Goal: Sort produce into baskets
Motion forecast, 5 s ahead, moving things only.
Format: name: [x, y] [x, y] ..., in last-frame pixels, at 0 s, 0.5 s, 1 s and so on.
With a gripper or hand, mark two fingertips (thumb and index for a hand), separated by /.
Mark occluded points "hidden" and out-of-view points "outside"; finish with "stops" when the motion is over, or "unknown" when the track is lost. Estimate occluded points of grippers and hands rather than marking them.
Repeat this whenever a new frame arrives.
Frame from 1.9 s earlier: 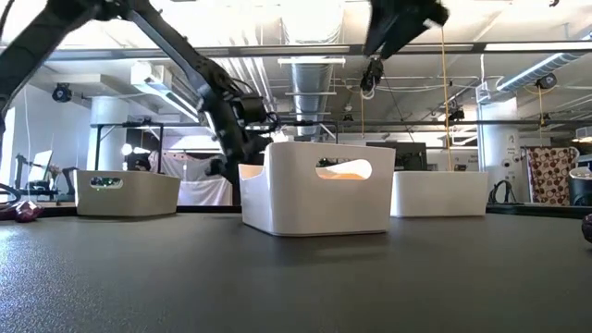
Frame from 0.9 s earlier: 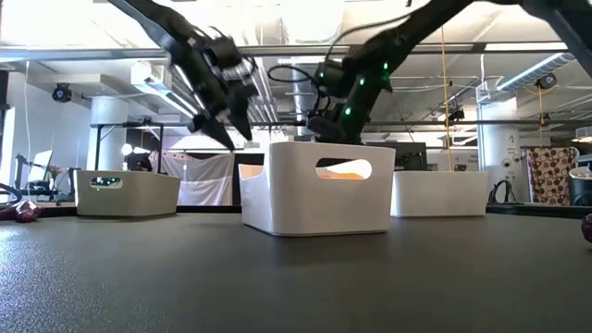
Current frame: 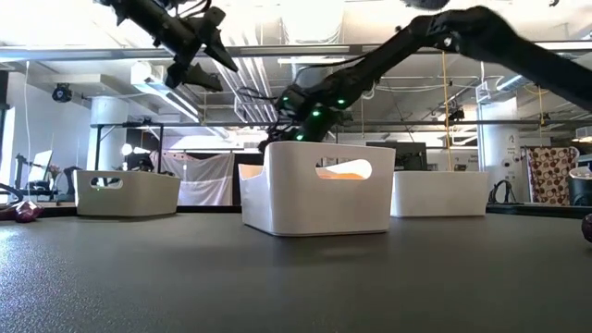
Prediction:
white garlic bulb: hidden hidden hidden hidden [358, 109] [394, 124] [431, 146] [449, 164] hidden hidden hidden
left gripper: [222, 91]/[237, 72] [220, 94]/[236, 75] [219, 94]/[236, 76] [220, 92]/[236, 75] [221, 90]/[236, 73] [239, 73]/[249, 50] [236, 61]/[247, 27] [195, 68]/[210, 29] [84, 99]/[94, 83] [20, 114]/[2, 107] outside
right gripper: [270, 191]/[288, 198] [262, 198]/[279, 203] [260, 201]/[271, 204] [280, 165]/[289, 167] [331, 123]/[339, 121] [386, 122]/[394, 117] [422, 145]/[430, 139] [433, 164]/[442, 160] [407, 181]/[418, 184] [392, 161]/[406, 167] [386, 119]/[398, 125]

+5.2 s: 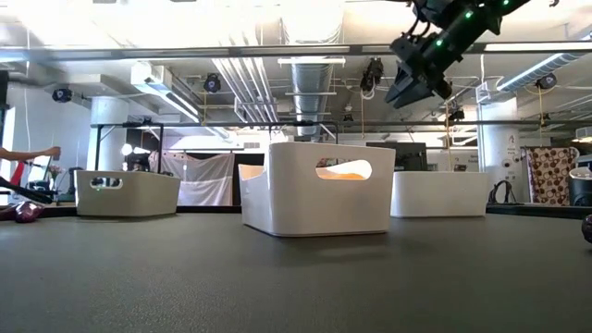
white garlic bulb: hidden hidden hidden hidden hidden [126, 133] [248, 150] hidden hidden hidden hidden
left gripper: outside outside outside outside outside [112, 130]/[125, 125] [242, 157]/[255, 151] [247, 182]/[264, 175] [251, 194]/[270, 186] [229, 139]/[247, 130] [198, 101]/[218, 94]
right gripper: [384, 102]/[395, 108] [386, 107]/[397, 113] [386, 109]/[398, 115] [388, 109]/[399, 116] [386, 106]/[396, 113] [380, 97]/[389, 107] [367, 91]/[376, 102] [333, 119]/[347, 128] [300, 147]/[317, 155] [267, 171]/[284, 179] [242, 188]/[259, 195]

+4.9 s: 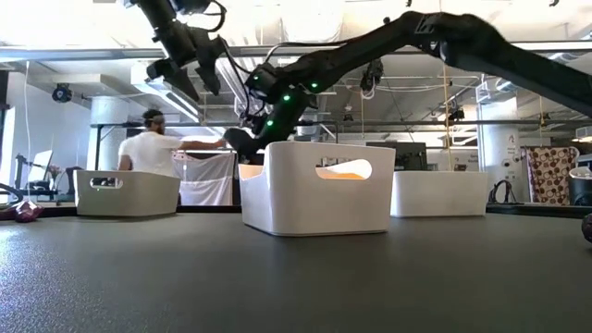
white garlic bulb: hidden hidden [240, 204] hidden hidden [244, 204] hidden hidden hidden hidden [401, 117]
left gripper: [198, 102]/[217, 94] [199, 98]/[219, 91] [191, 72]/[211, 65] [187, 58]/[206, 50] [186, 56]/[204, 47] [186, 56]/[204, 47] [186, 56]/[204, 47] [187, 56]/[204, 48] [191, 61]/[207, 52] [202, 75]/[215, 60] [211, 86]/[221, 68]
right gripper: [241, 185]/[258, 192] [246, 198]/[262, 204] [246, 200]/[262, 206] [251, 201]/[266, 206] [249, 200]/[264, 206] [247, 200]/[260, 206] [254, 192]/[266, 197] [265, 182]/[276, 185] [293, 165]/[303, 167] [348, 139]/[359, 137] [393, 121]/[405, 116]

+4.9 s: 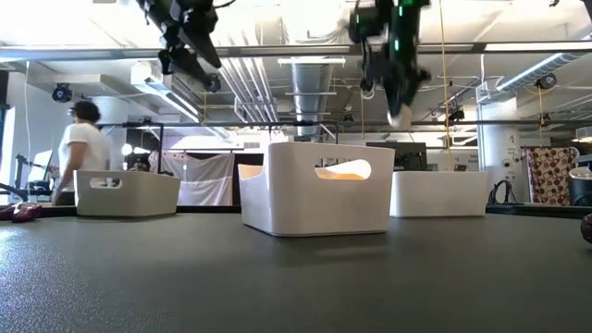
right gripper: [392, 117]/[403, 113] [395, 134]/[409, 130] [398, 150]/[415, 146] [405, 97]/[420, 103] [387, 92]/[402, 98] [367, 87]/[385, 95] [364, 94]/[380, 100] stops

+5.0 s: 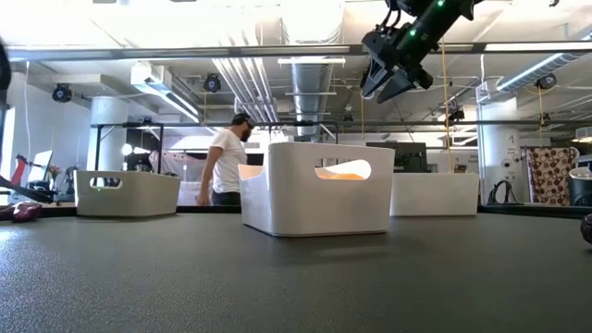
left gripper: outside outside outside [94, 143]/[106, 137] [153, 159]/[164, 154] [250, 186]/[260, 181] [269, 203]/[282, 199] [253, 173]/[267, 167] [231, 131]/[243, 127] [213, 114]/[226, 112] [212, 115]/[225, 112]
right gripper: [363, 96]/[378, 104] [363, 96]/[377, 104] [369, 103]/[383, 111] [376, 110]/[388, 117] [356, 114]/[369, 121] [320, 115]/[334, 122] [291, 157]/[307, 166] [305, 170]/[321, 177] [305, 184]/[322, 191] [299, 192]/[316, 199] [294, 197]/[309, 203]
human hand: outside outside outside outside outside outside outside outside outside [519, 38]/[560, 36] [406, 45]/[467, 98]

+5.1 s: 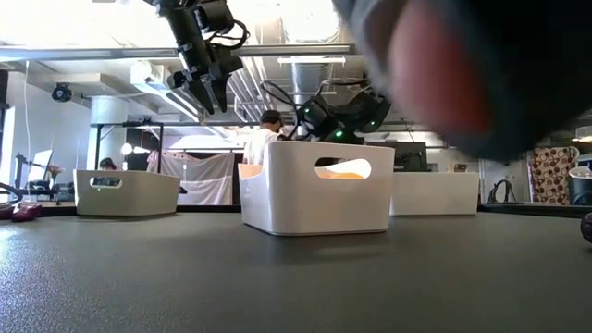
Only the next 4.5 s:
left gripper: [212, 115]/[225, 112] [209, 116]/[222, 115] [207, 115]/[219, 114] [211, 140]/[222, 139] [219, 182]/[227, 180] [239, 204]/[247, 203] [261, 195]/[266, 193] [252, 150]/[255, 148] [243, 133]/[246, 131] [219, 115]/[223, 113]
right gripper: [292, 198]/[308, 204] [280, 198]/[293, 204] [265, 178]/[275, 182] [267, 151]/[273, 154] [284, 124]/[288, 126] [296, 107]/[303, 109] [300, 120]/[307, 124] [290, 140]/[302, 144] [274, 172]/[290, 178] [279, 196]/[295, 203]

